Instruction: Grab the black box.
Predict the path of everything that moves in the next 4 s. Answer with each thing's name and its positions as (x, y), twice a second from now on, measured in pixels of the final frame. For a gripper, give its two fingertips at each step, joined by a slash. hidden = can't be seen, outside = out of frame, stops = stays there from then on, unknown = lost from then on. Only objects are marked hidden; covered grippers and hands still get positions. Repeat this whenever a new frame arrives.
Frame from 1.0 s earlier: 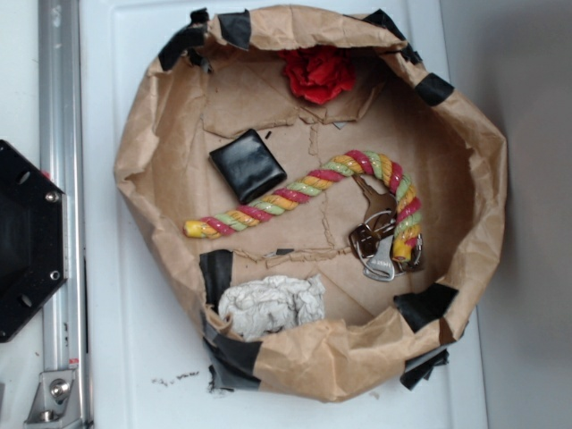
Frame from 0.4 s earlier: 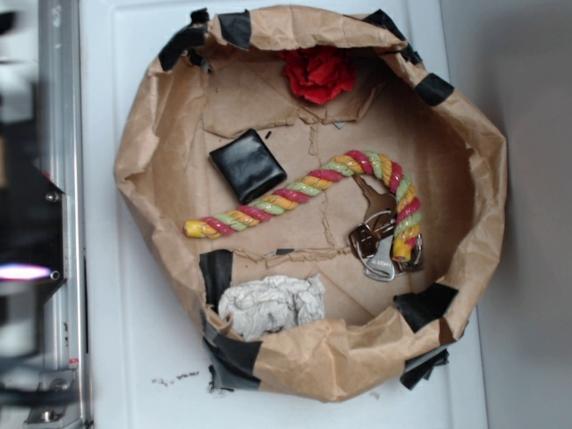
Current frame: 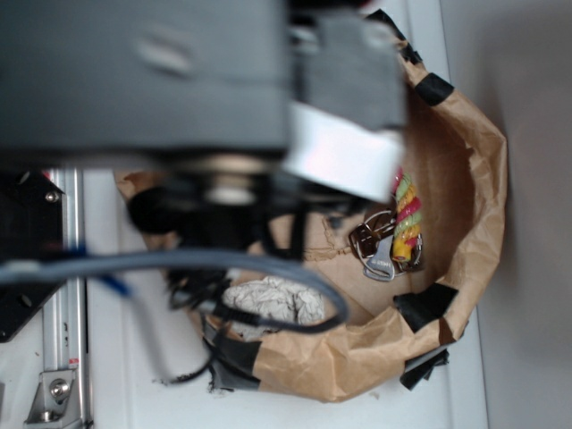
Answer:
black robot gripper: (246, 183)/(333, 223) (223, 157)/(288, 188) (217, 143)/(275, 175) (218, 144)/(274, 177) (220, 149)/(270, 181) (220, 152)/(267, 184) (227, 157)/(272, 188) (255, 156)/(300, 186) (248, 161)/(293, 191)

